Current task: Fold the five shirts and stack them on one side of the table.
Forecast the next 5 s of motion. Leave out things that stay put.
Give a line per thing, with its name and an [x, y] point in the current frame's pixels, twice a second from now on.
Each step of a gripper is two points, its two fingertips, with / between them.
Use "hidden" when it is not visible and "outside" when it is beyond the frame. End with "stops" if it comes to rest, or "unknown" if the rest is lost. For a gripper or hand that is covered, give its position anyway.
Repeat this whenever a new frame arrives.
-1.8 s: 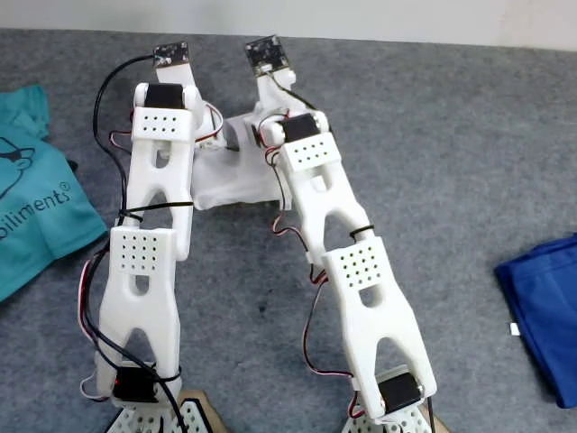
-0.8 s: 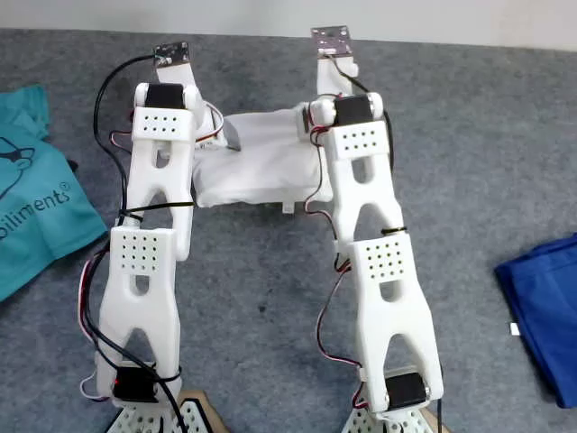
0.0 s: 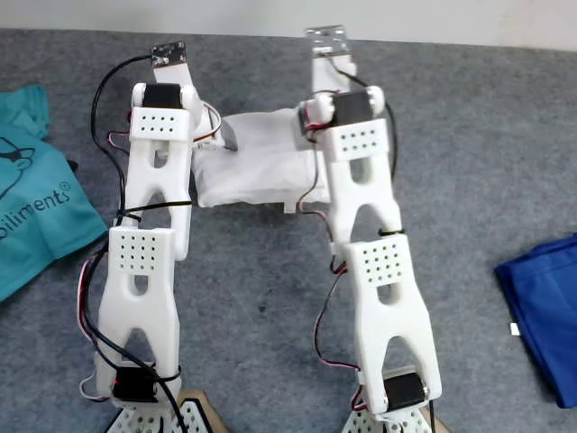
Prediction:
white folded shirt: [264, 157] [265, 159] [266, 161] [268, 162] [269, 163] [269, 165] [270, 165] [270, 165] [266, 170] [264, 173] [274, 164]
left gripper: [237, 151]/[232, 151] [237, 150]/[232, 150] [237, 149]/[232, 149] [237, 149]/[232, 149] [204, 145]/[199, 145] [214, 159]/[210, 161] [220, 164]/[216, 166] [221, 165]/[216, 167] [223, 166]/[218, 168] [213, 159]/[209, 161] [182, 140]/[179, 142]
right gripper: [300, 150]/[325, 146] [303, 166]/[326, 162] [306, 182]/[328, 178] [319, 185]/[340, 182] [307, 168]/[331, 165] [303, 165]/[327, 161] [303, 169]/[324, 165] [302, 171]/[318, 168] [292, 176]/[301, 174] [291, 174]/[298, 173] [323, 152]/[330, 151]

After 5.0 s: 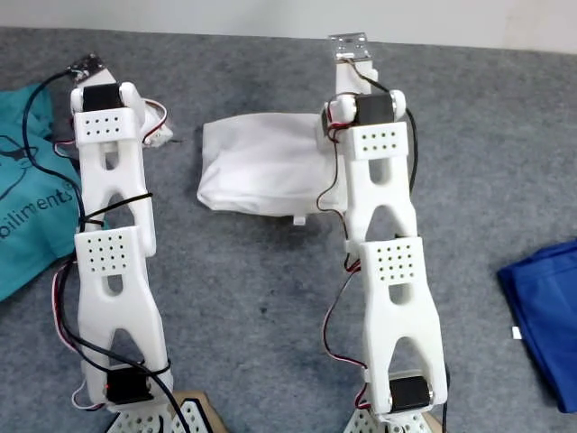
white folded shirt: [274, 164] [262, 169] [262, 169] [254, 171] [249, 173] [277, 169] [291, 171] [295, 175] [290, 176] [293, 176] [299, 176]
left gripper: [182, 140]/[179, 142] [182, 140]/[179, 142] [182, 140]/[179, 142] [183, 140]/[179, 142] [183, 140]/[179, 142] [182, 140]/[179, 142] [202, 149]/[198, 151] [218, 154]/[213, 156] [203, 144]/[198, 146] [224, 151]/[220, 153] [255, 159]/[249, 161]
right gripper: [323, 152]/[330, 151] [294, 162]/[301, 161] [285, 180]/[292, 178] [272, 192]/[279, 190] [267, 196]/[274, 194] [308, 182]/[315, 180] [319, 176]/[329, 173] [307, 177]/[323, 171] [270, 180]/[298, 168] [309, 171]/[338, 163] [348, 161]/[376, 157]

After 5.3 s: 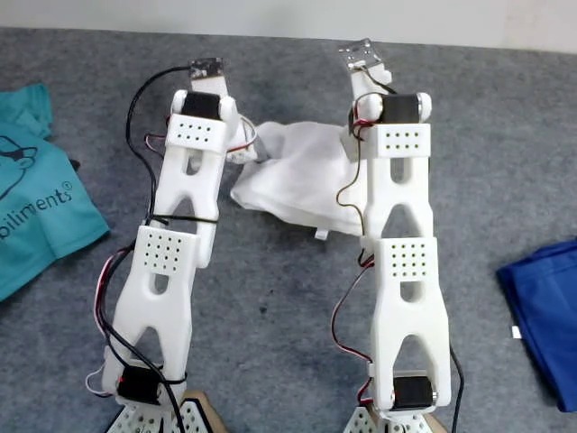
white folded shirt: [303, 177] [301, 176] [301, 171] [300, 169] [297, 169] [293, 170] [289, 176] [282, 184] [281, 182] stops
left gripper: [269, 160]/[262, 162] [271, 141]/[266, 143] [280, 164]/[274, 166] [283, 178]/[277, 180] [277, 178]/[272, 179] [274, 178]/[268, 178] [275, 181]/[269, 182] [273, 199]/[267, 199] [270, 193]/[265, 193] [268, 186]/[264, 185] [267, 179]/[262, 178]
right gripper: [350, 161]/[378, 157] [349, 161]/[377, 157] [347, 167]/[374, 161] [336, 169]/[362, 163] [310, 166]/[335, 159] [291, 167]/[315, 159] [300, 183]/[323, 175] [306, 192]/[330, 185] [305, 178]/[329, 171] [304, 171]/[328, 163] [303, 166]/[327, 158]

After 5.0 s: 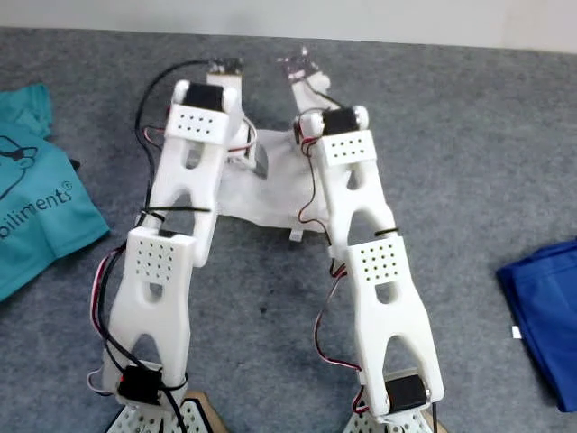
white folded shirt: [279, 180] [279, 181] [279, 182] [279, 182] [279, 182] [279, 182] [279, 182] [283, 176] [293, 163] [303, 151] [414, 125]
left gripper: [267, 179]/[262, 178] [260, 176]/[255, 176] [253, 174]/[248, 175] [249, 173]/[245, 174] [242, 158]/[237, 158] [229, 149]/[225, 149] [229, 154]/[225, 154] [224, 151]/[219, 151] [211, 143]/[206, 144] [197, 134]/[193, 136] [198, 138]/[194, 140]
right gripper: [303, 166]/[327, 158] [307, 181]/[331, 172] [310, 196]/[334, 186] [324, 211]/[347, 201] [331, 191]/[358, 182] [321, 175]/[349, 165] [315, 187]/[338, 179] [315, 181]/[334, 176] [322, 161]/[335, 157] [328, 141]/[335, 139] [437, 120]/[444, 121]

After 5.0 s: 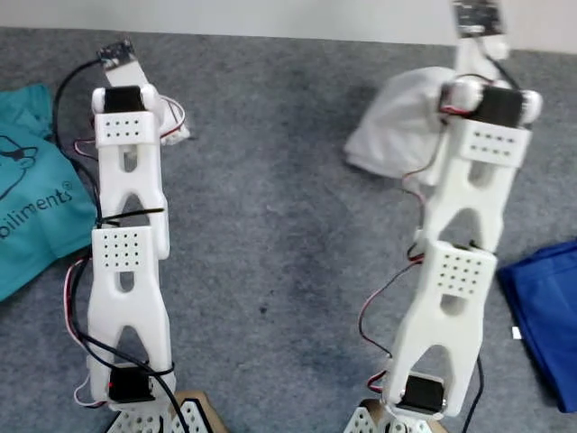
white folded shirt: [414, 125] [500, 150] [528, 226] [559, 272] [569, 288] [575, 302] [575, 313] stops
left gripper: [198, 138]/[194, 140] [213, 141]/[208, 143] [214, 141]/[209, 143] [214, 141]/[209, 143] [214, 141]/[209, 143] [214, 141]/[209, 143] [214, 141]/[209, 143] [210, 138]/[206, 140] [170, 134]/[164, 136] [109, 171]/[103, 174] [40, 262]/[31, 268]
right gripper: [437, 120]/[444, 121] [518, 140]/[524, 143] [559, 194]/[563, 199] [575, 254]/[575, 261] outside outside outside outside [465, 238]/[487, 245] [424, 287]/[450, 290] [397, 294]/[424, 294]

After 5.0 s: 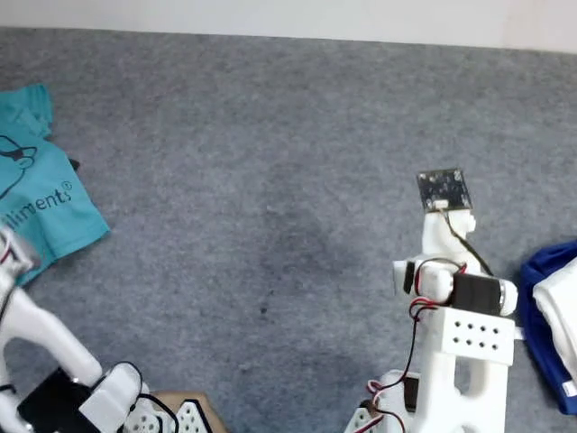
teal printed shirt: [14, 198] [14, 198] [14, 198] [14, 198] [14, 198] [14, 198] [14, 198] [14, 198] [38, 178] [83, 203] [89, 202]
red shirt: hidden hidden hidden hidden hidden hidden hidden hidden [16, 253] [87, 280] [88, 280]
left gripper: [40, 262]/[31, 268] outside [0, 293]/[0, 311] [0, 295]/[0, 322] [0, 301]/[0, 329] [0, 302]/[0, 314] [0, 296]/[0, 300] [0, 284]/[0, 289] [128, 213]/[122, 215] [204, 215]/[197, 216] [174, 202]/[130, 222]
right gripper: [397, 294]/[424, 294] [396, 291]/[423, 291] [391, 290]/[418, 289] [386, 291]/[413, 289] [385, 291]/[412, 290] [385, 291]/[412, 290] [385, 291]/[412, 290] [382, 296]/[409, 293] [371, 297]/[398, 293] [368, 300]/[395, 295] [330, 286]/[356, 277]

